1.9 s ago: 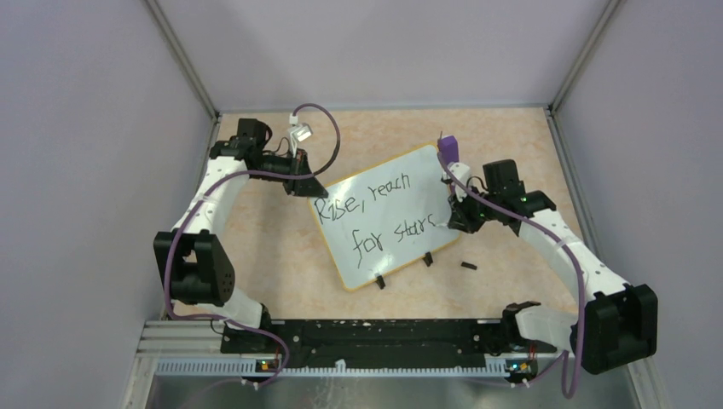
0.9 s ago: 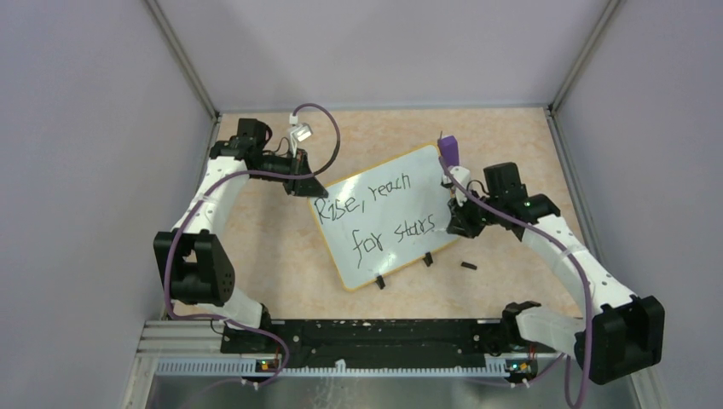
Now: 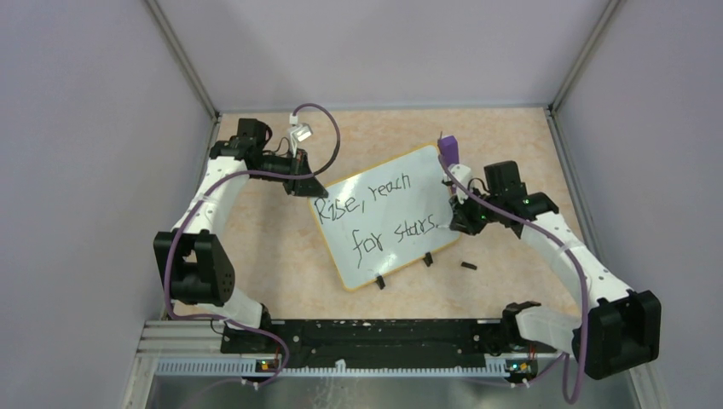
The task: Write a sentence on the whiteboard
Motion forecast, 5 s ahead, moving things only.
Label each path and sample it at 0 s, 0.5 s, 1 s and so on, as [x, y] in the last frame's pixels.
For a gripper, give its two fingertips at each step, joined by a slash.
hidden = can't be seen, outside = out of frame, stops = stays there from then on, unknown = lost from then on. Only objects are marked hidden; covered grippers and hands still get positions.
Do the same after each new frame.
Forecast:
white marker pen: [456, 226] [446, 208] [485, 177] [495, 164] [504, 159] [507, 157] [507, 159] [505, 160] [495, 160] [461, 184] [436, 209]
black marker cap: [469, 266] [469, 266] [469, 266] [469, 266] [469, 266] [469, 266] [469, 266] [467, 265] [447, 232] [394, 203] [376, 203]
robot's left gripper: [328, 194]/[328, 194] [321, 183]/[329, 191] [325, 126]/[338, 144] [438, 205]/[438, 229] [467, 252]/[462, 269] [469, 258]/[465, 272] [471, 259]/[468, 269] [466, 266]/[466, 266] [455, 236]/[455, 236] [378, 194]/[378, 194] [374, 205]/[374, 205]
robot's right gripper: [452, 225]/[453, 224] [444, 205]/[444, 204] [483, 174]/[484, 174] [498, 160]/[499, 160] [507, 152]/[507, 152] [506, 153]/[507, 154] [507, 155]/[508, 156] [504, 158]/[505, 158] [498, 155]/[499, 155] [456, 183]/[456, 182] [433, 211]/[433, 210]

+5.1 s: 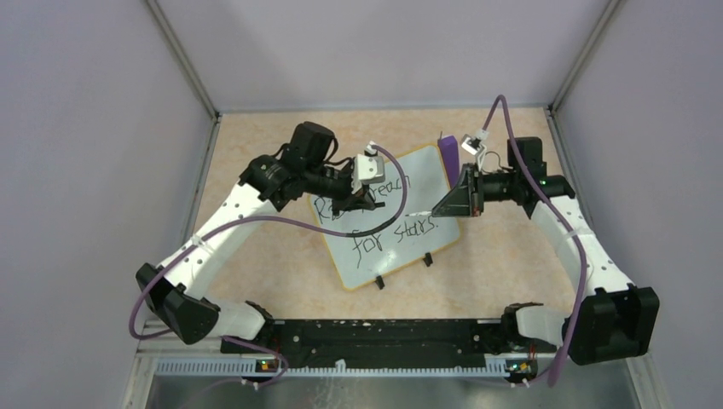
white marker pen: [434, 212] [427, 210] [424, 209] [422, 209] [421, 210] [420, 213] [419, 215] stops
black marker cap: [376, 204] [382, 211] [385, 214] [386, 214] [385, 215] [383, 215] [381, 217] [382, 220] stops
robot's left gripper: [375, 206]/[375, 206] [381, 214]/[381, 214] [384, 216]/[384, 216] [384, 216]/[384, 216] [383, 217]/[383, 217] [386, 217]/[386, 217] [378, 219]/[378, 219] [379, 222]/[379, 222] stops
robot's right gripper: [432, 212]/[432, 211] [424, 208]/[424, 208] [421, 209]/[421, 208] [420, 208]/[420, 208] [419, 211]/[419, 210] [417, 213]/[417, 213] stops

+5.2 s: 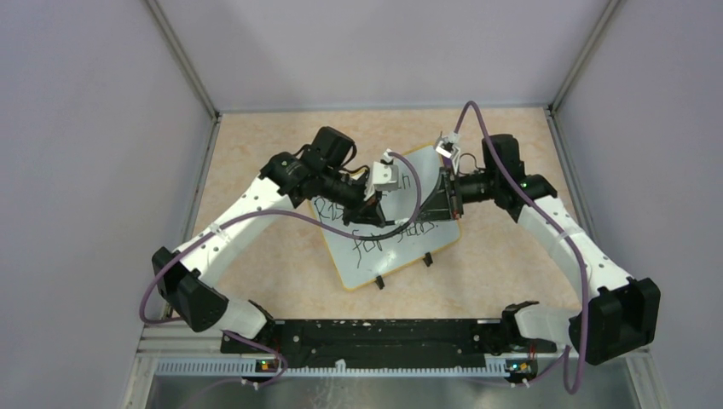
white marker pen: [415, 218] [411, 217] [406, 215] [404, 213] [403, 212] [402, 212] [401, 213] [400, 213] [399, 214] [405, 228] [402, 246]
robot's left gripper: [385, 224]/[385, 224] [387, 218]/[387, 218] [387, 202]/[388, 211] [374, 185]/[377, 214] [367, 198]/[369, 222] [378, 217]/[378, 219] [378, 221]/[379, 223] [376, 225]/[376, 227] [374, 222]/[374, 225] [373, 220]/[373, 223] [374, 228]/[372, 230]
robot's right gripper: [413, 218]/[413, 217] [405, 215]/[405, 214] [400, 213]/[400, 212] [399, 213]/[399, 212] [399, 212]/[399, 211] [398, 211]/[398, 210] [398, 213]/[397, 213] [394, 216]/[394, 216] [394, 214]/[394, 213] [411, 215]/[411, 203] [398, 250]/[399, 241]

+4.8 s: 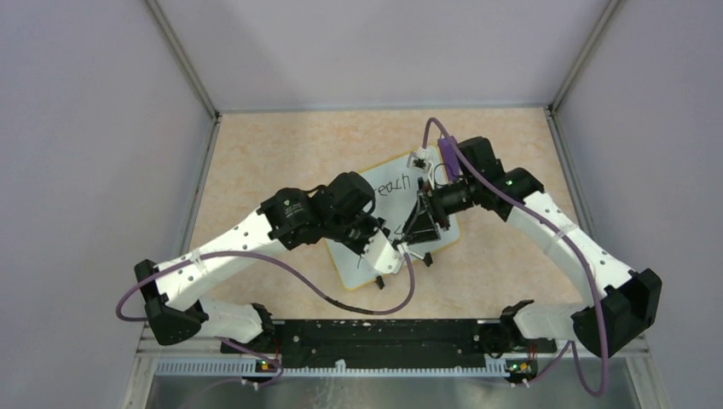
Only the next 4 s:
white marker pen: [402, 245] [403, 247] [418, 230] [465, 186] [498, 206] [500, 220] [498, 226] stops
black marker cap: [385, 233] [387, 233] [407, 214] [453, 164] [490, 186] [493, 202] [493, 208] stops
robot's left gripper: [373, 228]/[372, 231] [374, 226]/[372, 229] [378, 199]/[368, 237] [333, 123]/[355, 155] [260, 157]/[286, 162] [265, 181]/[289, 184] [268, 189]/[292, 192] [268, 176]/[290, 179] [245, 148]/[271, 149]
robot's right gripper: [401, 241]/[402, 231] [395, 249]/[395, 248] [400, 232]/[400, 231] [472, 176]/[472, 176] [497, 217]/[498, 217] [498, 222]/[499, 222] [492, 228]/[499, 228] [489, 196]/[507, 197] [511, 159]/[532, 159]

